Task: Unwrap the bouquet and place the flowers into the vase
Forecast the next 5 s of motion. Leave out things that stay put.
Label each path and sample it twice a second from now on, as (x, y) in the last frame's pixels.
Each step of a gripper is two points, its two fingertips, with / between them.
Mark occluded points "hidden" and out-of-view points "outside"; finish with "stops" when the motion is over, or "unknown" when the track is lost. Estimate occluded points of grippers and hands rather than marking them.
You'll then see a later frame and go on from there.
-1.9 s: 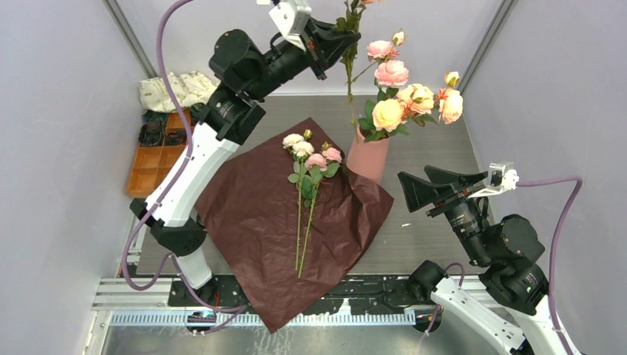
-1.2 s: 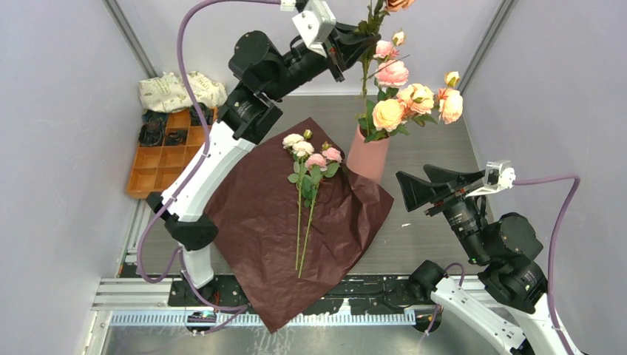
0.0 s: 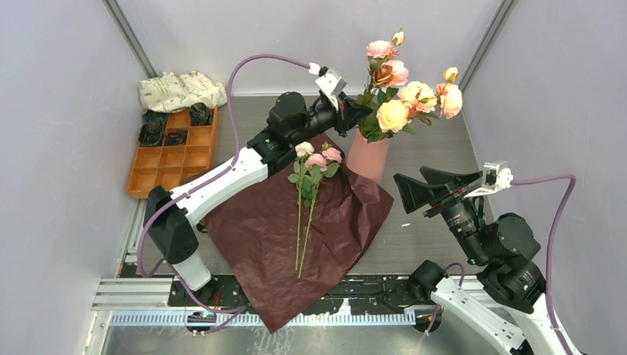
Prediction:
cream rose stem: (299, 194) (299, 194) (299, 194) (299, 194) (299, 194) (299, 194) (299, 194) (299, 194) (296, 191) (283, 159) (300, 117)
robot's left gripper: (370, 107)/(370, 107) (359, 101)/(371, 110) (321, 109)/(335, 116) (251, 127)/(267, 128) (265, 153)/(280, 153) (280, 175)/(288, 175) (294, 169)/(301, 168) (297, 167)/(304, 167) (297, 168)/(298, 168) (276, 128)/(276, 128) (270, 70)/(271, 70)
robot's right gripper: (394, 172)/(418, 165) (394, 173)/(418, 166) (384, 170)/(409, 163) (330, 179)/(352, 170) (275, 214)/(301, 195) (288, 208)/(316, 192) (297, 207)/(326, 192) (300, 208)/(329, 193) (302, 208)/(330, 193) (305, 206)/(333, 191) (344, 199)/(370, 188)

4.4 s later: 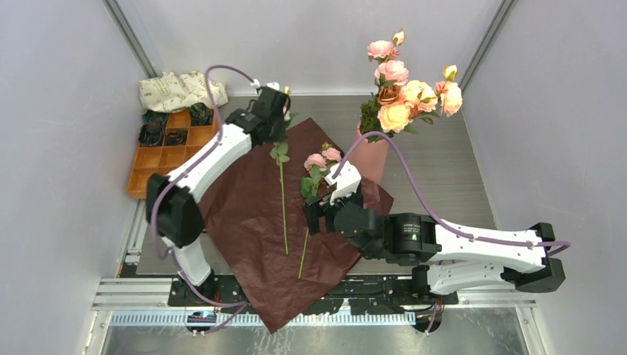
cream rose stem: (281, 165) (298, 123) (315, 81) (334, 47) (352, 51) (358, 54) (363, 64) (369, 80) (376, 97) (377, 108) (377, 115)
robot's left gripper: (279, 136)/(280, 136) (268, 76)/(269, 76) (286, 23)/(287, 23) (328, 10)/(328, 11) (349, 13)/(349, 14) (357, 16)/(357, 17) (359, 8)/(360, 8) (373, 58)/(373, 59) (380, 98)/(381, 98) (371, 108)/(372, 109) (352, 116)/(365, 125)
robot's right gripper: (304, 206)/(332, 191) (336, 201)/(362, 189) (361, 197)/(386, 187) (380, 192)/(405, 183) (381, 192)/(407, 183) (379, 193)/(405, 183) (377, 193)/(403, 182) (376, 192)/(402, 182) (376, 193)/(402, 182) (374, 194)/(401, 183) (369, 195)/(396, 184)

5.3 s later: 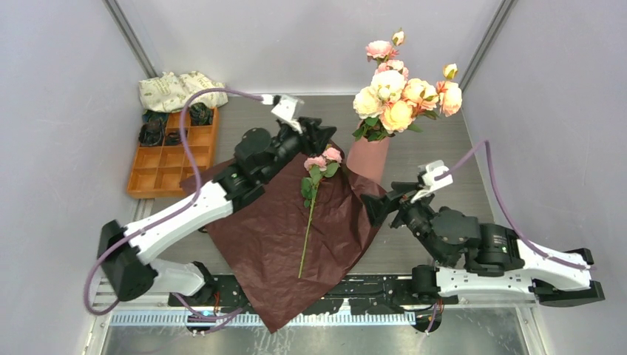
pink rose stem: (315, 203) (315, 203) (315, 203) (315, 203) (315, 203) (312, 202) (303, 199) (293, 197) (310, 164) (371, 115) (380, 81)
robot's left gripper: (322, 120)/(335, 126) (239, 132)/(252, 133) (191, 148)/(204, 146) (195, 152)/(208, 149) (196, 151)/(210, 149) (196, 151)/(210, 149) (196, 151)/(210, 149) (195, 151)/(208, 149) (200, 151)/(216, 148) (203, 150)/(226, 147) (213, 148)/(237, 147)
robot's right gripper: (359, 194)/(388, 183) (292, 211)/(321, 196) (284, 203)/(309, 197) (296, 192)/(317, 192) (305, 193)/(324, 193) (309, 191)/(317, 191) (311, 192)/(313, 192) (292, 186)/(295, 185) (302, 159)/(305, 158) (365, 125)/(369, 124) (367, 92)/(372, 90)

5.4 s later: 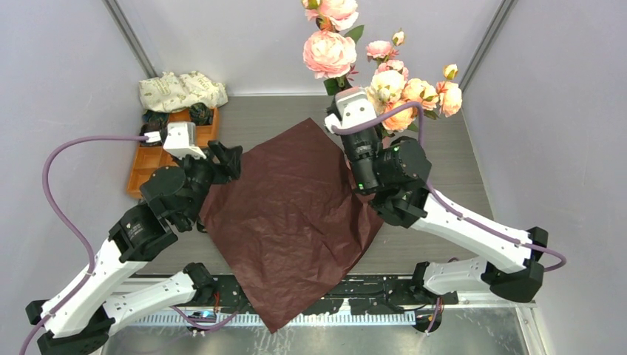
cream rose stem: (376, 119) (376, 119) (378, 119) (379, 118) (380, 118) (381, 118) (384, 118) (387, 120) stops
pink rose stem: (340, 75) (343, 65) (354, 62) (363, 82) (372, 102) (377, 117) (376, 124) (369, 131) stops
robot's right gripper: (339, 76)/(343, 74) (342, 61)/(347, 60) (353, 55)/(357, 54) (360, 83)/(365, 82) (364, 105)/(368, 104) (371, 122)/(375, 122) (368, 128)/(371, 128) (360, 138)/(368, 137) (354, 142)/(376, 140) (362, 145)/(397, 144) (400, 155)/(433, 164)

